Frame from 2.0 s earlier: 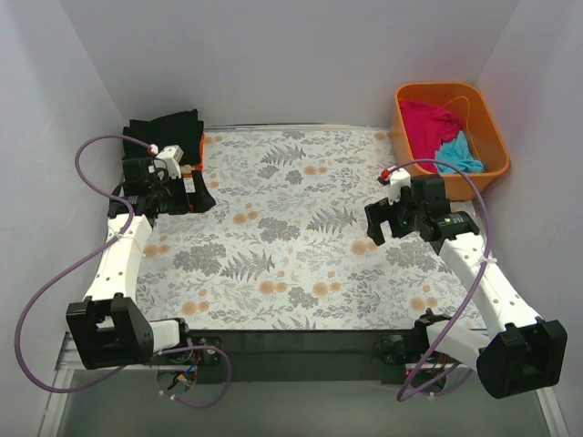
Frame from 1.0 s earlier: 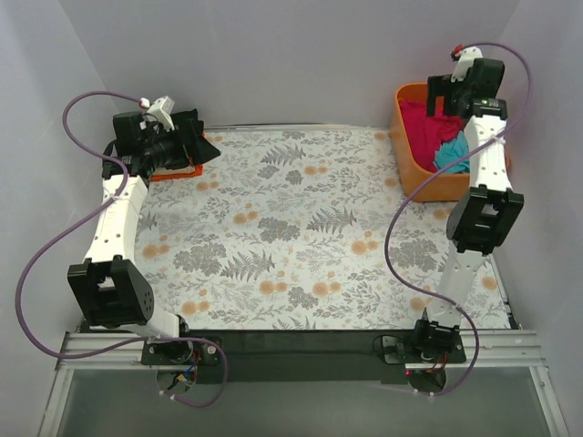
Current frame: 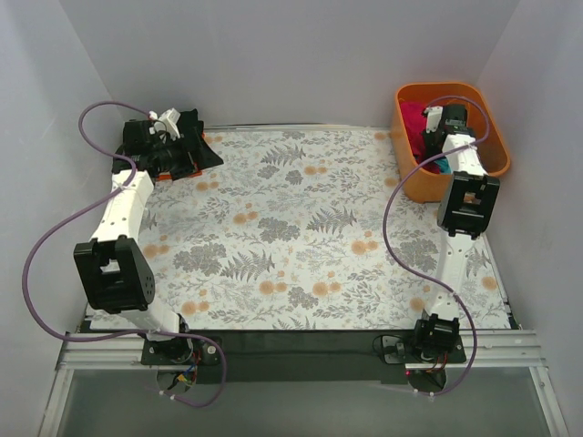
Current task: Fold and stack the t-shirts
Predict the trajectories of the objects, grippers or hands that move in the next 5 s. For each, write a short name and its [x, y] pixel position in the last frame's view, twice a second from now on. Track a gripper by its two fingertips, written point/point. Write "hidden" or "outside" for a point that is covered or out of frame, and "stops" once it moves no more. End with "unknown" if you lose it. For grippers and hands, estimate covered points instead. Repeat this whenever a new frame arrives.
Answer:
magenta t-shirt: [428, 133] [436, 122] [439, 111] [436, 126] [434, 141] [435, 133] [436, 126] [445, 106] [457, 91] [443, 117] [364, 141]
teal t-shirt: [457, 156] [444, 157] [441, 148] [445, 153] [448, 158] [447, 158] [445, 158] [445, 157] [442, 157] hidden [439, 157]
robot's right gripper: [430, 158]/[432, 158] [456, 111]/[456, 111] [469, 83]/[469, 83] [442, 146]/[456, 143] [438, 134]/[454, 130] [439, 136]/[448, 134] [443, 132]/[443, 132] [480, 52]/[480, 52] outside outside outside

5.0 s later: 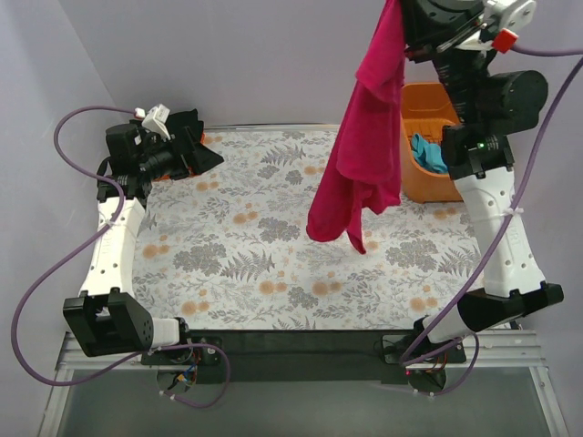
magenta t-shirt: [364, 141] [322, 123] [314, 191] [312, 203] [312, 203] [312, 203] [309, 201] [285, 146] [288, 169] [288, 219] [288, 219]
robot's left gripper: [206, 161]/[215, 137] [205, 162]/[214, 137] [205, 165]/[215, 140] [221, 174]/[235, 155] [274, 208]/[284, 202] [276, 211]/[286, 205] [284, 205]/[284, 205] [219, 98]/[219, 98] [185, 114]/[185, 114] [192, 213]/[213, 199] [192, 268]/[212, 261]
robot's right gripper: outside [351, 32]/[351, 32] [324, 110]/[325, 109] [328, 175]/[353, 155] [340, 215]/[355, 207] [330, 226]/[342, 221] [336, 225]/[336, 225] [356, 122]/[356, 122] [378, 128]/[378, 128] [377, 231]/[395, 212] [376, 258]/[385, 245]

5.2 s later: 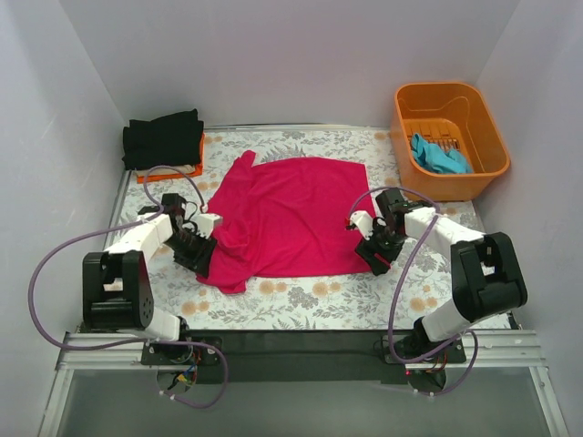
magenta t-shirt: [288, 219] [287, 211] [286, 212] [283, 229] [279, 248] [281, 248] [281, 248] [282, 252] [283, 259] stops
robot's left gripper: [201, 273]/[211, 271] [218, 219]/[218, 219] [219, 227]/[219, 227] [183, 269]/[183, 269] [199, 192]/[211, 188] [252, 172]/[263, 167] [257, 173]/[257, 173] [238, 228]/[238, 228] [207, 216]/[216, 217] [218, 219]/[226, 218] [217, 236]/[223, 235]
robot's right gripper: [375, 272]/[384, 258] [370, 234]/[370, 234] [368, 234]/[368, 234] [391, 287]/[391, 287] [363, 227]/[370, 211] [355, 213]/[363, 201] [360, 213]/[367, 204] [366, 216]/[372, 209] [367, 212]/[374, 202] [374, 201]/[382, 189] [374, 203]/[381, 192]

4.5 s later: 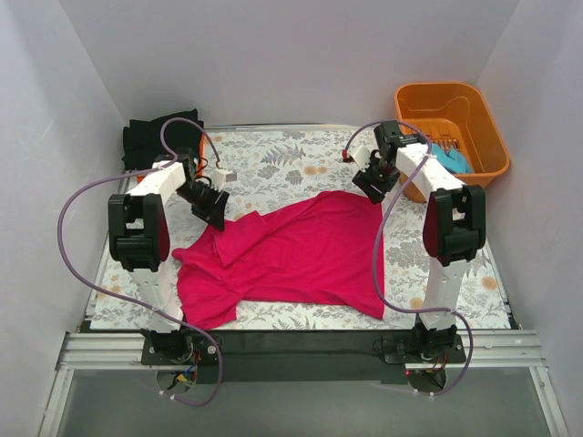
robot's left gripper: [219, 228]/[226, 227] [216, 234]/[223, 232] [212, 229]/[219, 227] [214, 233]/[217, 233] [216, 228]/[216, 228] [218, 223]/[218, 223] [219, 223]/[219, 223] [219, 221]/[219, 221] [220, 219]/[220, 219] stops
robot's right gripper: [374, 201]/[382, 190] [374, 204]/[381, 193] [374, 204]/[382, 193] [375, 200]/[384, 188] [372, 200]/[379, 191] [374, 205]/[375, 203] [360, 211]/[360, 211] [353, 237]/[358, 227] [348, 241]/[354, 236] [349, 244]/[353, 241] [356, 237]/[356, 237]

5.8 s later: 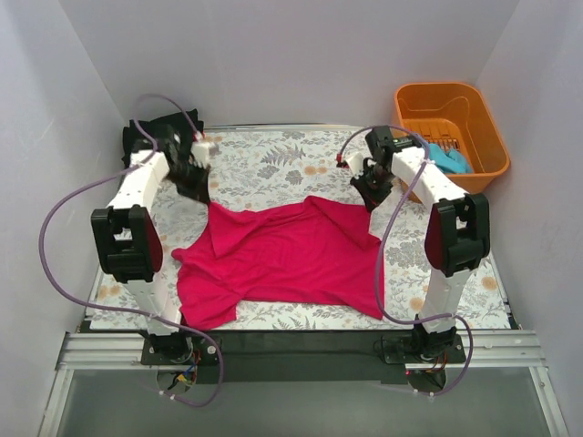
magenta t-shirt: [281, 259] [283, 192] [223, 158] [261, 214] [278, 233] [286, 229] [290, 218] [294, 218] [297, 228] [295, 229] [292, 229]
robot's left gripper: [211, 201]/[211, 201] [150, 99]/[150, 99] [14, 84]/[14, 84] [51, 92]/[51, 92] [159, 154]/[159, 154] [183, 142]/[183, 142] [189, 130]/[189, 130] [200, 156]/[200, 156] [217, 203]/[217, 203] [197, 194]/[202, 190] [200, 195]/[200, 195]
robot's right gripper: [369, 209]/[369, 209] [403, 119]/[403, 119] [472, 94]/[472, 94] [465, 92]/[465, 92] [387, 158]/[387, 158] [374, 146]/[374, 146] [378, 129]/[378, 129] [382, 144]/[382, 144] [385, 167]/[386, 166] [381, 185]/[385, 175] [377, 202]/[381, 196]

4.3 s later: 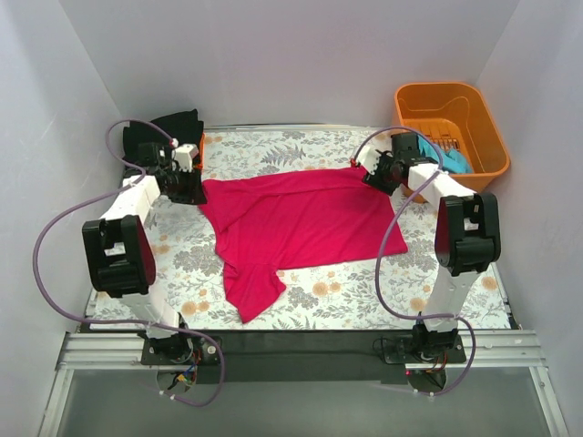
magenta t-shirt: [295, 229] [295, 229] [286, 229] [284, 229] [281, 229] [279, 229] [274, 229] [274, 229] [275, 230] [276, 232] [278, 236]
robot's left gripper: [200, 199]/[207, 195] [199, 196]/[203, 193] [186, 194]/[186, 194] [186, 182]/[192, 177] [184, 194]/[189, 190] [189, 241]/[190, 240] [184, 219]/[192, 215] [221, 279]/[228, 282] [216, 277]/[222, 279] [214, 287]/[220, 290] [222, 292]/[229, 299]
robot's right gripper: [380, 186]/[386, 173] [378, 200]/[382, 193] [377, 203]/[381, 196] [368, 214]/[373, 204] [377, 224]/[382, 215] [381, 238]/[383, 234] [375, 237]/[380, 227] [388, 259]/[392, 249] [382, 241]/[385, 234] [384, 257]/[386, 252] [387, 256]/[390, 247]

